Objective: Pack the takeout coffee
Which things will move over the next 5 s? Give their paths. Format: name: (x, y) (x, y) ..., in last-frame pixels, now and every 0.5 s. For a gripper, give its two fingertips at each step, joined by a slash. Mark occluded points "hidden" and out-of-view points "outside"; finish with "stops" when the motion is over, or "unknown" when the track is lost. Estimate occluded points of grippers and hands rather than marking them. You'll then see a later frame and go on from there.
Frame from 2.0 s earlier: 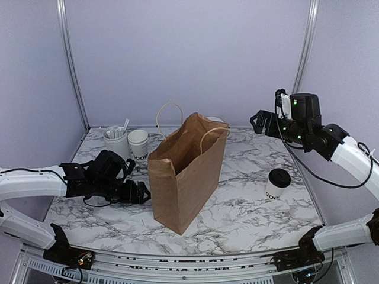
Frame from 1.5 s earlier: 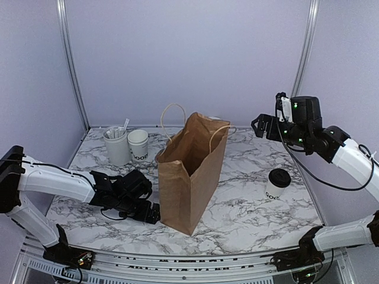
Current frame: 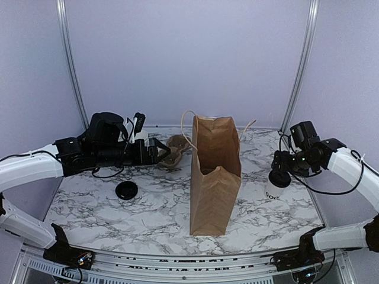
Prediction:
white coffee cup with black lid: (277, 184) (277, 184) (277, 184) (277, 184) (277, 183) (278, 182) (277, 157) (274, 113) (261, 96) (244, 107) (227, 118)
robot's right gripper: (273, 165)/(294, 170) (272, 171)/(291, 175) (273, 173)/(290, 177) (273, 173)/(289, 176) (273, 174)/(290, 177) (272, 174)/(288, 176) (275, 149)/(291, 153) (276, 101)/(292, 106) (265, 77)/(280, 84) (237, 77)/(252, 81) (221, 96)/(239, 97)

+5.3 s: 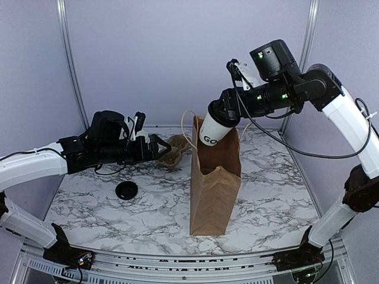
white coffee cup with black lid: (218, 124) (217, 151) (215, 167) hidden hidden hidden hidden hidden hidden hidden hidden
robot's left gripper: (152, 153)/(170, 148) (152, 155)/(170, 150) (153, 155)/(171, 150) (154, 148)/(170, 142) (168, 114)/(177, 106) (192, 118)/(196, 116) (182, 125)/(182, 125) (180, 126)/(180, 126) (176, 127)/(176, 127) stops
robot's right gripper: (215, 111)/(234, 110) (212, 137)/(231, 134) (207, 154)/(226, 149) (206, 167)/(225, 162) (207, 171)/(225, 166) (207, 172)/(225, 166) (208, 173)/(226, 167) (201, 177)/(220, 171) (202, 192)/(221, 185) (203, 201)/(222, 195) (204, 205)/(221, 200)

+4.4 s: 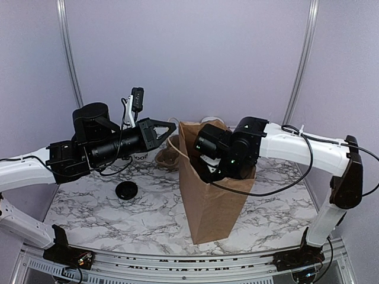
robot's right gripper: (203, 200)/(221, 193) (204, 205)/(221, 200) (204, 204)/(222, 198) (202, 200)/(220, 194) (201, 205)/(219, 199) (201, 205)/(219, 199) (200, 205)/(219, 199) (196, 199)/(219, 192) (196, 188)/(220, 180) (190, 160)/(216, 154) (185, 137)/(212, 132)

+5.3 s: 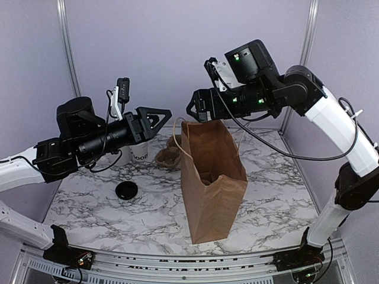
white paper-wrapped straw: hidden hidden hidden hidden (114, 144) (114, 144) (114, 144) (112, 141) (112, 139) (113, 136) (115, 136)
robot's left gripper: (158, 118)/(170, 113) (140, 118)/(159, 110) (119, 127)/(140, 115) (89, 123)/(110, 110) (95, 129)/(105, 124) (102, 134)/(110, 131) (101, 136)/(108, 133) (91, 127)/(98, 124) (97, 126)/(102, 123) (100, 127)/(105, 124) (110, 124)/(115, 122)
robot's right gripper: (188, 110)/(216, 108) (214, 89)/(239, 91) (239, 100)/(259, 106) (242, 110)/(260, 116) (244, 110)/(262, 117) (245, 112)/(263, 119) (247, 112)/(264, 118) (247, 112)/(265, 119) stops

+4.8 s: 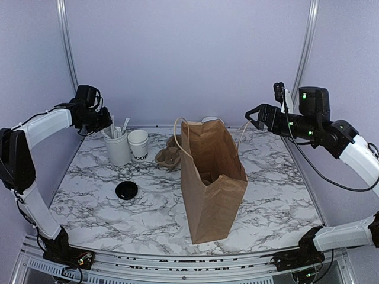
white paper-wrapped straw: (114, 135) (116, 138) (115, 141) (114, 143) stops
robot's left gripper: (106, 125)/(111, 122) (115, 122)/(120, 120) (109, 116)/(114, 114) (100, 130)/(105, 127) (101, 134)/(105, 131) (104, 136)/(107, 134) (106, 133)/(110, 130) (107, 133)/(110, 132) (106, 130)/(106, 130) (105, 122)/(105, 122) (101, 128)/(106, 126)
robot's right gripper: (246, 115)/(264, 121) (246, 115)/(264, 121) (246, 117)/(264, 123) (243, 120)/(261, 126) stops

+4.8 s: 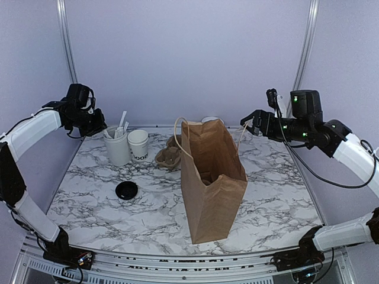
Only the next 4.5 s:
white paper-wrapped straw: (113, 143) (113, 143) (113, 143) (111, 140) (109, 133) (109, 133) (107, 126) (99, 114) (111, 92) (143, 71)
robot's left gripper: (102, 129)/(106, 127) (101, 127)/(105, 125) (102, 127)/(104, 126) (101, 125)/(101, 125) (98, 115)/(98, 115) (103, 114)/(103, 114) (99, 108)/(99, 108) (88, 97)/(88, 97) (91, 77)/(91, 77) (119, 49)/(119, 49)
robot's right gripper: (242, 122)/(259, 128) (241, 122)/(259, 129) (240, 123)/(257, 130) (239, 123)/(257, 130) (238, 124)/(256, 130) (237, 125)/(254, 131) (234, 127)/(251, 133) (229, 125)/(247, 130) (233, 111)/(250, 115) (242, 98)/(260, 101)

